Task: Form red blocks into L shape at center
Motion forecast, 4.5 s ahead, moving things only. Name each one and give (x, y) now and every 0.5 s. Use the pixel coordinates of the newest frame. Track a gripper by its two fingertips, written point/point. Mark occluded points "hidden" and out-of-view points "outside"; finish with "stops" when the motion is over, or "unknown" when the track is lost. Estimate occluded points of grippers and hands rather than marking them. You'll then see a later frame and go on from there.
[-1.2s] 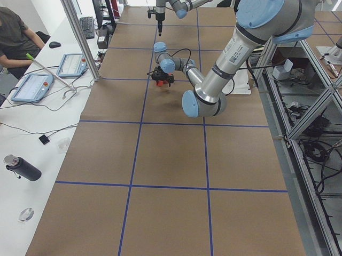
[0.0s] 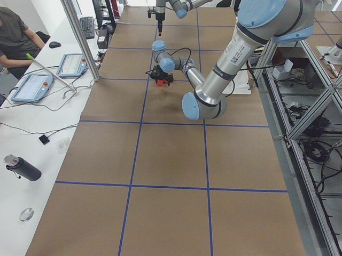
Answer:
robot's left gripper: (169, 86)/(158, 83) (170, 91)/(159, 87) (168, 113)/(158, 104) (163, 145)/(157, 130) (159, 173)/(156, 154) (158, 172)/(156, 153) (155, 166)/(154, 148) (154, 162)/(154, 144) stops
robot's right gripper: (160, 36)/(160, 32) (160, 36)/(160, 31) (158, 28)/(159, 24) (162, 14)/(162, 10) (166, 8)/(166, 3) stops

